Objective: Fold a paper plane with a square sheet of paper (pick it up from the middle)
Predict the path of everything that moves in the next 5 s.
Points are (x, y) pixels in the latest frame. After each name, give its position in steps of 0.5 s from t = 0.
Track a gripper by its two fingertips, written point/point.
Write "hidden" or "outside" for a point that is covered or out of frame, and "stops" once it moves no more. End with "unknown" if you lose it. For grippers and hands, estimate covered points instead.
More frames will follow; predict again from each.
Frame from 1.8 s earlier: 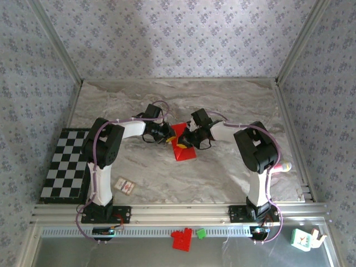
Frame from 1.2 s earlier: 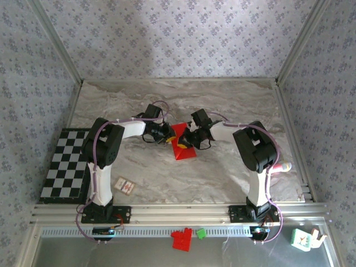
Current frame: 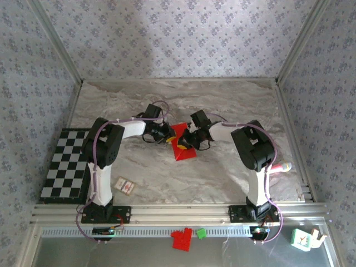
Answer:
robot's left gripper: (174, 139)/(175, 138) (174, 139)/(175, 138) (174, 139)/(175, 138) (174, 139)/(175, 137) (166, 130)/(168, 128) (171, 138)/(172, 137) (175, 143)/(175, 143) stops

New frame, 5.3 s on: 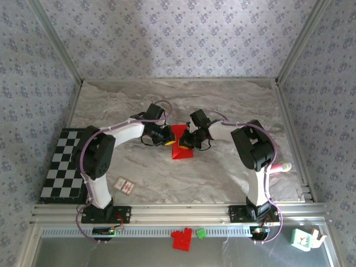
robot's left gripper: (173, 142)/(175, 141) (177, 151)/(179, 150) (176, 155)/(176, 154) (174, 156)/(174, 156) (174, 156)/(174, 156) (176, 155)/(177, 155) (175, 157)/(176, 157) (170, 162)/(170, 162) (175, 156)/(175, 156) stops

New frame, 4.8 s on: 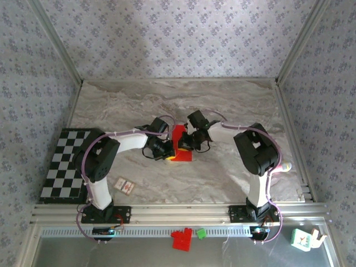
robot's left gripper: (174, 157)/(174, 157) (174, 157)/(174, 157) (173, 158)/(173, 158) (173, 158)/(173, 158) (173, 157)/(174, 157) (178, 152)/(179, 151) (182, 151)/(183, 151) (180, 154)/(180, 154) (173, 155)/(174, 154) (181, 151)/(181, 151) (174, 160)/(174, 159)
robot's right gripper: (179, 148)/(180, 148) (178, 152)/(179, 152) (183, 148)/(183, 148) (196, 134)/(196, 134) (181, 141)/(181, 141) (185, 145)/(186, 145) stops

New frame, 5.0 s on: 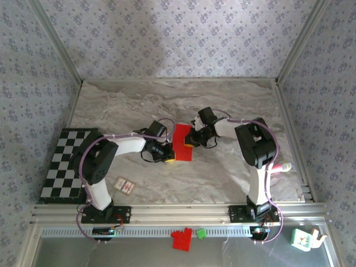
robot's left gripper: (174, 160)/(174, 160) (178, 149)/(178, 149) (176, 153)/(176, 153) (176, 154)/(176, 153) (176, 153)/(177, 153) (180, 143)/(182, 141) stops
robot's right gripper: (186, 145)/(186, 145) (186, 144)/(186, 144) (183, 143)/(184, 143) (184, 145)/(184, 145) (199, 136)/(200, 137) (194, 142)/(199, 146) (189, 141)/(193, 145) stops

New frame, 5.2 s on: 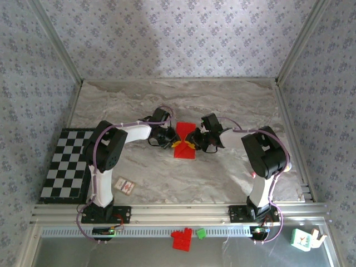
red folded paper: (185, 141) (184, 140) (186, 134) (176, 120) (174, 114) (170, 111) (161, 115) (154, 125) (152, 140) (153, 144) (153, 144)
robot's left gripper: (178, 144)/(180, 143) (175, 144)/(178, 141) (160, 135)/(169, 126) (162, 128)/(168, 118) (169, 122)/(172, 116) (167, 118)/(169, 116) (165, 121)/(165, 121) (148, 127)/(149, 127) (152, 141)/(155, 142) (159, 139)/(171, 138) (122, 142)/(139, 132)
robot's right gripper: (186, 141)/(188, 144) (186, 143)/(187, 143) (187, 132)/(187, 132) (180, 120)/(180, 120) (176, 115)/(176, 115) (178, 114)/(178, 114) (184, 114)/(191, 119) (200, 117)/(216, 124) (211, 121)/(228, 128) (211, 124)/(227, 132) (165, 137)/(176, 139)

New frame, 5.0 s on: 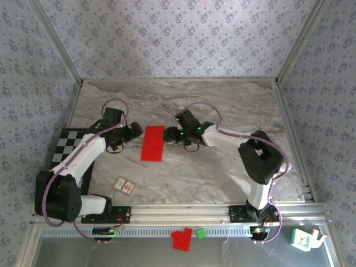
red folded paper: (153, 144) (154, 144) (167, 144) (175, 144) stops
robot's left gripper: (123, 142)/(139, 132) (117, 144)/(132, 132) (125, 144)/(139, 133) (143, 148)/(157, 138) (155, 155)/(167, 146) (158, 158)/(168, 151) (161, 158)/(169, 151) (165, 155)/(171, 150) (167, 156)/(174, 151) (168, 151)/(173, 147) (167, 155)/(172, 152)
robot's right gripper: (166, 137)/(176, 139) (148, 141)/(156, 142) (161, 143)/(169, 144) (173, 142)/(182, 143) (180, 145)/(187, 148) stops

